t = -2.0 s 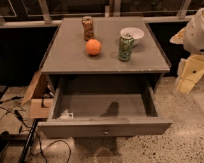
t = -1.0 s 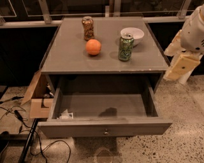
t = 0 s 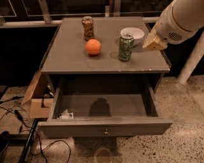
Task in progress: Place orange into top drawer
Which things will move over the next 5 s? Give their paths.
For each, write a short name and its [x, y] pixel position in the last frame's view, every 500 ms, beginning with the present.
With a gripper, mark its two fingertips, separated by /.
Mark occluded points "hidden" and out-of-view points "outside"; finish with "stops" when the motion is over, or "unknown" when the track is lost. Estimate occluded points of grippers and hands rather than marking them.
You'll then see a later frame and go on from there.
robot gripper with yellow fingers: [146, 49]/[144, 46] [132, 45]/[130, 42] [123, 44]/[121, 41] [116, 41]/[114, 38] [109, 39]/[107, 36] [101, 39]/[99, 36] [96, 41]/[95, 36] [94, 51]/[96, 31] [93, 54]/[97, 30] [92, 57]/[98, 29] [90, 59]/[98, 30]

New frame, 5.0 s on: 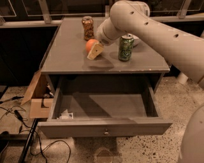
orange: [93, 47] [93, 47] [93, 47] [93, 47] [93, 47] [94, 47] [97, 50] [103, 55] [108, 65] [113, 77] [118, 90]
robot gripper with yellow fingers: [90, 59]/[98, 30] [89, 59]/[97, 31] [89, 58]/[96, 33] [89, 56]/[94, 37] [90, 55]/[94, 39] [91, 56]/[95, 39] [94, 59]/[97, 41] [100, 65]/[103, 45] [105, 75]/[109, 55] [110, 88]/[114, 68] [115, 101]/[119, 80]

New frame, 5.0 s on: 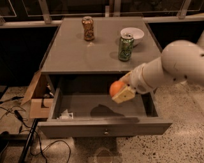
orange: [118, 90] [119, 99] [117, 102] [117, 103] [115, 103] [113, 103] [110, 102] [107, 102] [105, 103] [103, 104] [102, 105]
robot gripper with yellow fingers: [115, 101]/[119, 80] [116, 109]/[120, 89] [114, 112]/[118, 92] [114, 113]/[118, 93] [113, 113]/[116, 94] [110, 112]/[113, 94] [108, 111]/[111, 94] [105, 110]/[107, 93] [104, 112]/[108, 91] [105, 114]/[110, 88] [105, 117]/[112, 84]

